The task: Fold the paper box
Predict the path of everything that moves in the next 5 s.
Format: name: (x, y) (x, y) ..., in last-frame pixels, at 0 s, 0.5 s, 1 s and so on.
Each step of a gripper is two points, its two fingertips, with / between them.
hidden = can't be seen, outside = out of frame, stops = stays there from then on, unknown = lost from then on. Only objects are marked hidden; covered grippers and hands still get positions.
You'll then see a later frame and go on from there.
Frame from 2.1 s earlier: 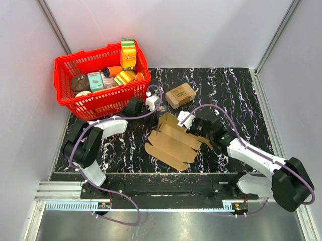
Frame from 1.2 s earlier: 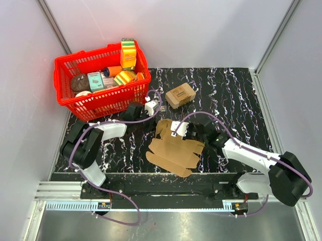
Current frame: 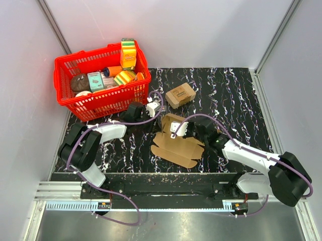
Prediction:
unfolded brown cardboard box: (180, 141) (180, 142) (180, 144) (180, 144) (179, 145) (179, 145) (179, 145) (180, 146) (179, 146) (177, 147) (176, 148)
robot's right gripper: (188, 121)/(188, 121) (188, 123)/(188, 123) (188, 125)/(188, 125) (187, 125)/(187, 125) (186, 127)/(186, 126) (186, 127)/(187, 127) (186, 127)/(186, 127) (185, 129)/(185, 128) (184, 130)/(184, 129) (183, 131)/(183, 130) (182, 132)/(182, 131)

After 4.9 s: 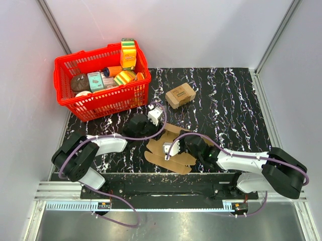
robot's left gripper: (157, 125)/(165, 131) (156, 125)/(164, 130) (155, 127)/(162, 132) (154, 126)/(162, 131) (152, 129)/(160, 134) (152, 136)/(160, 141) (152, 136)/(160, 141) (156, 135)/(160, 138) (156, 135)/(158, 136) (157, 134)/(158, 135) (160, 133)/(161, 133)
robot's right gripper: (182, 132)/(182, 131) (181, 132)/(181, 131) (180, 133)/(180, 132) (180, 133)/(180, 132) (179, 134)/(179, 132) (178, 134)/(178, 133) (177, 134)/(177, 133) (177, 134)/(177, 133) (177, 134)/(177, 133) (176, 135)/(177, 133) (168, 144)/(170, 137)

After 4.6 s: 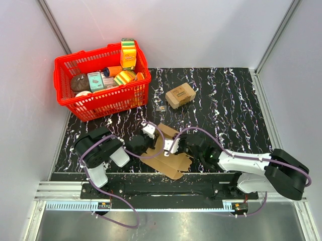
robot's left gripper: (158, 134)/(158, 134) (160, 133)/(161, 133) (160, 133)/(161, 134) (160, 133)/(161, 134) (159, 134)/(161, 134) (159, 134)/(161, 135) (158, 134)/(162, 136) (154, 135)/(160, 139) (153, 137)/(159, 142) (151, 130)/(158, 134) (154, 110)/(165, 116)
robot's right gripper: (175, 138)/(176, 134) (167, 146)/(168, 138) (172, 131)/(177, 125) (169, 115)/(171, 114) (167, 125)/(167, 125) (167, 130)/(167, 130) (166, 131)/(166, 131) (166, 132)/(166, 132) (166, 132)/(167, 132) (169, 125)/(170, 125) (189, 132)/(193, 131)

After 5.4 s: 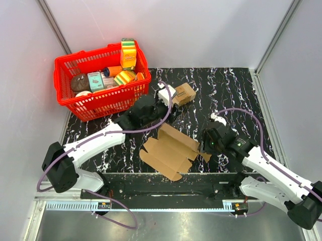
unfolded brown cardboard box: (173, 151) (173, 151) (172, 151) (170, 151) (169, 149) (167, 145) stops
robot's left gripper: (171, 102)/(181, 111) (177, 109)/(184, 116) (186, 112)/(190, 119) (186, 117)/(190, 122) (181, 112)/(185, 118) (178, 112)/(183, 117) (168, 107)/(173, 112) (166, 108)/(169, 112) (163, 121)/(166, 123) (156, 117)/(159, 119) (155, 120)/(158, 122)
robot's right gripper: (199, 148)/(207, 149) (201, 153)/(207, 154) (199, 156)/(203, 157) (196, 153)/(200, 154) (196, 148)/(200, 148) (194, 136)/(198, 136) (190, 123)/(194, 123) (191, 124)/(195, 124) (193, 133)/(196, 133) (193, 127)/(195, 127) (191, 122)/(192, 122)

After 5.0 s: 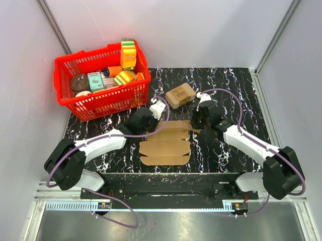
robot's left gripper: (155, 120)/(158, 122) (156, 120)/(159, 122) (157, 121)/(160, 123) (159, 122)/(161, 123) (160, 122)/(162, 123) stops
robot's right gripper: (191, 122)/(192, 122) (191, 124)/(192, 124) (188, 126)/(189, 126) (184, 127)/(185, 127) (183, 126)/(184, 126) (181, 127)/(182, 127) (189, 129)/(191, 130) (192, 135)/(192, 135) (190, 134)/(190, 134) (189, 134)/(190, 134) (186, 135)/(186, 135)

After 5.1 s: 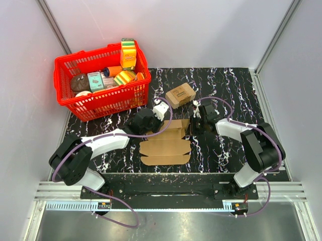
robot's right gripper: (185, 135)/(185, 135) (180, 133)/(180, 133) (179, 133)/(179, 133) (181, 134)/(182, 134) (192, 120)/(197, 120) (195, 124)/(204, 122) (195, 122)/(203, 119) (194, 122)/(197, 121) (194, 126)/(197, 125) (195, 128)/(196, 128) (191, 130)/(192, 130)

